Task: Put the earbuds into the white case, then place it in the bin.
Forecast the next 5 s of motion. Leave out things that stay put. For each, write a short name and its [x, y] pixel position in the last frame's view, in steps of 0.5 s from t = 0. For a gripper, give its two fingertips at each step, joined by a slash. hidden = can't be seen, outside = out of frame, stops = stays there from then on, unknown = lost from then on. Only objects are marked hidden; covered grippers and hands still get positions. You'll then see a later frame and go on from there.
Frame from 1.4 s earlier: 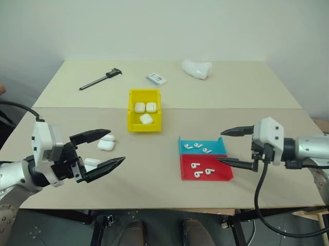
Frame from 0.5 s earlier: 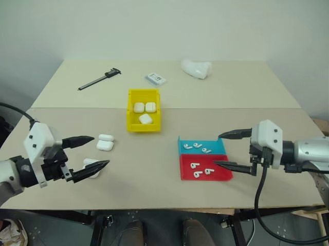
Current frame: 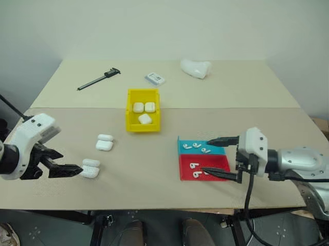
white earbud case: [91, 168] [91, 167] [92, 166] [92, 166] [85, 148] [100, 119] [129, 120] [157, 121] [169, 121] [169, 120] [178, 118]
white earbud: [209, 171] [209, 171] [209, 171] [209, 171] [209, 171] [209, 171] [209, 171] [209, 171] [209, 171] [209, 167] [206, 105]
left gripper: [64, 156]/[83, 170] [77, 158]/[91, 169] [90, 160]/[99, 169] [97, 160]/[103, 169] [83, 144]/[96, 154] [97, 114]/[114, 126] [129, 114]/[142, 131] [161, 113]/[169, 135] [175, 112]/[181, 137] [175, 112]/[181, 136] [184, 110]/[190, 135]
right gripper: [206, 143]/[200, 169] [199, 148]/[195, 177] [192, 153]/[191, 185] [190, 155]/[189, 188] [190, 154]/[188, 185] [196, 154]/[194, 182] [202, 157]/[201, 180] [207, 161]/[208, 177] [209, 167]/[209, 174] [209, 164]/[208, 169] [205, 102]/[201, 109]

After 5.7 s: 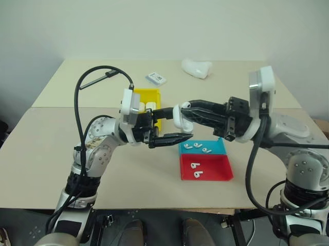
white earbud case: [183, 118] [182, 119] [181, 117] [181, 116] [181, 116] [181, 116] [181, 116] [181, 116] [180, 116] [177, 117] [173, 119]
white earbud: [185, 106] [186, 107] [185, 107] [185, 106] [185, 106] [185, 105] [185, 105] [185, 106] [184, 109] [180, 111] [176, 113]
left gripper: [187, 111]/[193, 135] [186, 111]/[192, 135] [185, 109]/[192, 133] [185, 108]/[192, 133] [185, 108]/[192, 133] [185, 108]/[192, 133] [185, 108]/[192, 133] [185, 108]/[191, 133] [184, 108]/[190, 133] [181, 109]/[187, 134] [177, 110]/[184, 135]
right gripper: [186, 103]/[180, 110] [189, 101]/[183, 115] [196, 99]/[187, 121] [197, 97]/[192, 108] [192, 101]/[190, 103] [192, 102]/[190, 104] [192, 105]/[190, 107] [191, 107]/[189, 109] [194, 108]/[191, 111] [197, 119]/[196, 125] [198, 134]/[200, 144]

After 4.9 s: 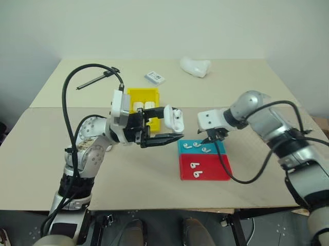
white earbud case: [174, 119] [172, 119] [170, 118] [170, 118] [173, 117] [175, 115] [179, 118] [185, 121] [190, 125] [176, 123] [158, 122]
white earbud: [198, 146] [198, 146] [197, 145] [199, 139] [191, 128] [182, 117] [184, 119] [189, 124] [194, 129] hidden hidden
left gripper: [178, 110]/[185, 135] [176, 110]/[182, 135] [174, 110]/[181, 135] [174, 110]/[181, 135] [177, 108]/[183, 133] [179, 107]/[186, 132] [183, 109]/[189, 133] [188, 112]/[194, 135] [192, 115]/[199, 137] [173, 108]/[183, 128] [149, 99]/[163, 116]
right gripper: [198, 132]/[200, 143] [198, 139]/[197, 147] [197, 142]/[196, 148] [197, 137]/[197, 143] [191, 125]/[188, 132] [184, 113]/[179, 121] [180, 112]/[175, 119] [173, 113]/[170, 118] [167, 115]/[164, 118] [179, 120]/[177, 123] [186, 123]/[184, 126]

